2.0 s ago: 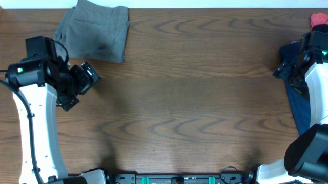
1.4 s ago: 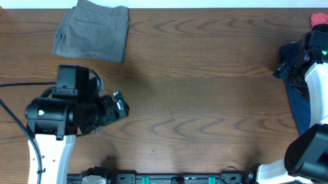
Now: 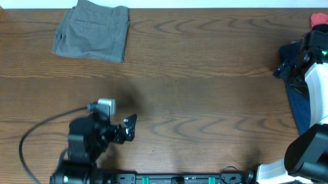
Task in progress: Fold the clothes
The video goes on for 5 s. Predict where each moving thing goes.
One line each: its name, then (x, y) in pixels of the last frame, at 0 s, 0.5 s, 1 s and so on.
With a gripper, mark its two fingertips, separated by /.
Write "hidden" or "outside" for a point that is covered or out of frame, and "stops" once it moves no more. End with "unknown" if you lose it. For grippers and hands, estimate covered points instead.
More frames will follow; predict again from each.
robot's left gripper: (111, 111)/(136, 115) (104, 108)/(129, 112) (98, 103)/(125, 109) (87, 102)/(115, 105) stops
robot's right gripper: (283, 77)/(306, 93) (283, 77)/(306, 93) (283, 77)/(306, 93) (283, 77)/(306, 93) (283, 77)/(306, 93) (283, 77)/(306, 93) (283, 77)/(306, 93) (298, 64)/(324, 86) (326, 77)/outside (309, 88)/outside (272, 94)/(297, 106)

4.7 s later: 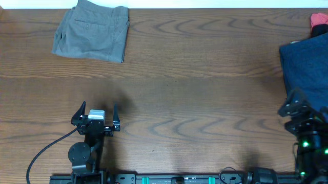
robot's right gripper: (294, 87)/(322, 105) (263, 100)/(287, 109) (253, 100)/(276, 106) (245, 98)/(269, 101) (245, 97)/(271, 98) (242, 98)/(267, 100) (237, 102)/(265, 102) stops

